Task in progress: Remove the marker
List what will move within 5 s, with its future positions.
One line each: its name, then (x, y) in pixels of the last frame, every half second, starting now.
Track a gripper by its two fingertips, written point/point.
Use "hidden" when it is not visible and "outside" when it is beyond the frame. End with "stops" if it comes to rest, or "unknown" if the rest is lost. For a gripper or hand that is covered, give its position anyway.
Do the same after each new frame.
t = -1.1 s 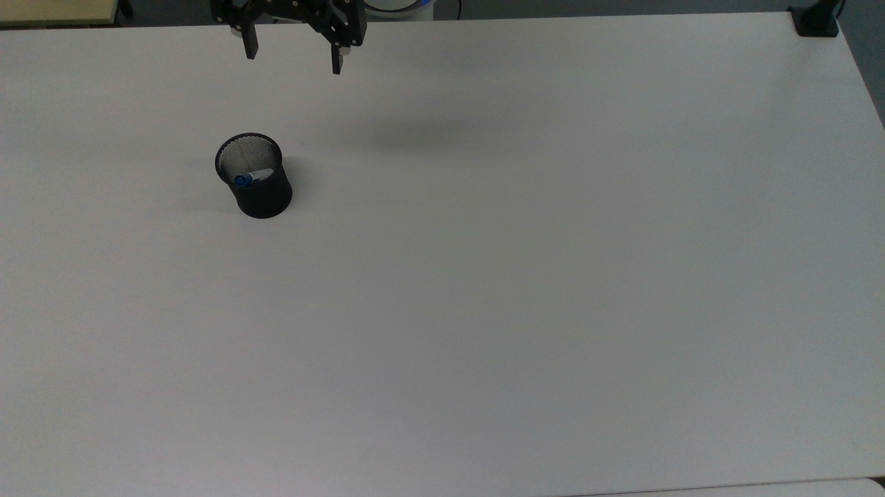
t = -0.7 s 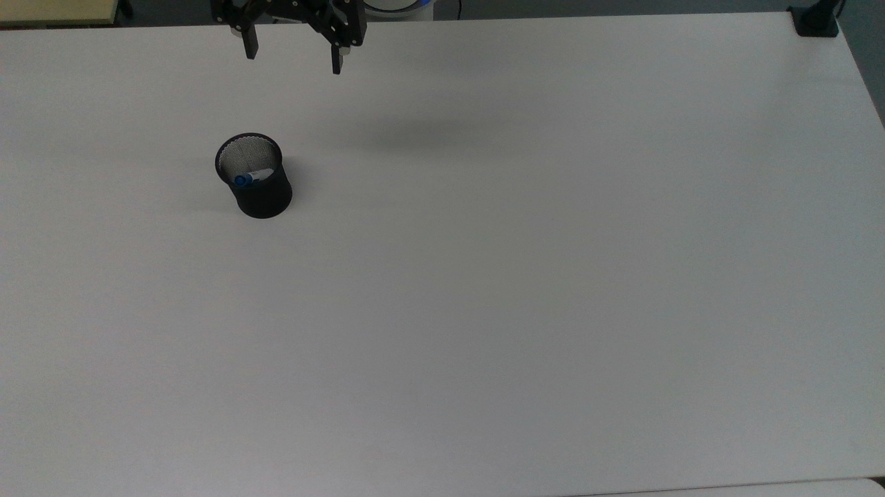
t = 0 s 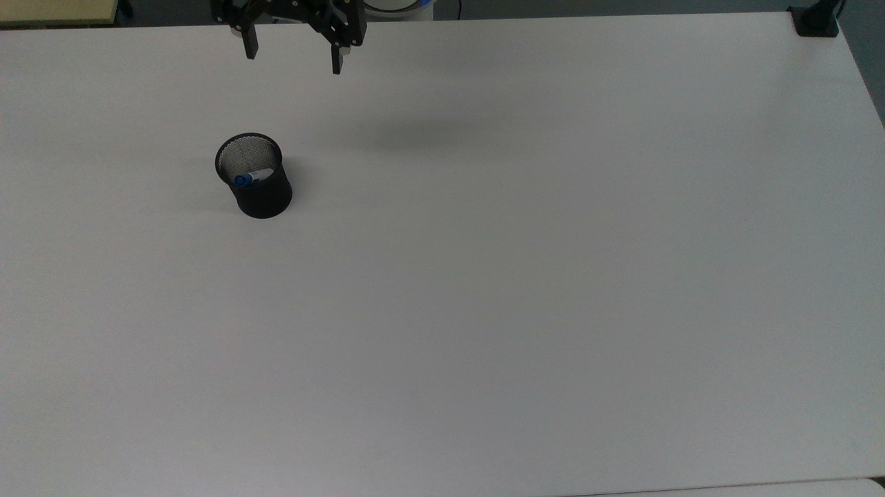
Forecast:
blue and white marker: (257, 177) (257, 177) (257, 177) (257, 177) (257, 177) (252, 176) (246, 165) (237, 110) (298, 100) (376, 141) (412, 173)
gripper: (256, 55)/(333, 68) (218, 52)/(299, 58) (191, 74)/(268, 78) (200, 137)/(269, 140) (212, 177)/(274, 179) (229, 184)/(249, 185) (230, 180)/(243, 181) (214, 106)/(230, 108) (290, 105)/(306, 106) (380, 166)/(393, 167) (410, 202)/(422, 203)

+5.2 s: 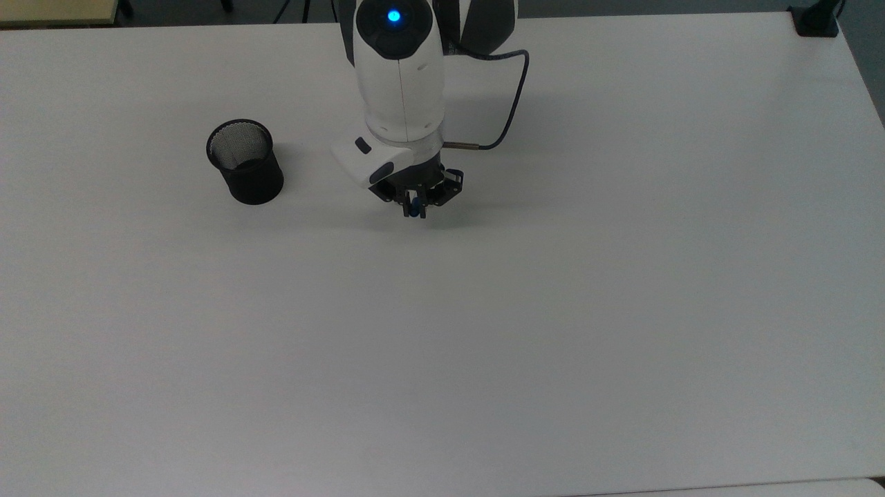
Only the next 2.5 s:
blue and white marker: (416, 181) (416, 191) stops
gripper: (410, 212)/(422, 213) (411, 226)/(423, 227) (405, 230)/(439, 232) (385, 214)/(447, 219) (318, 94)/(389, 110) (285, 37)/(359, 54)

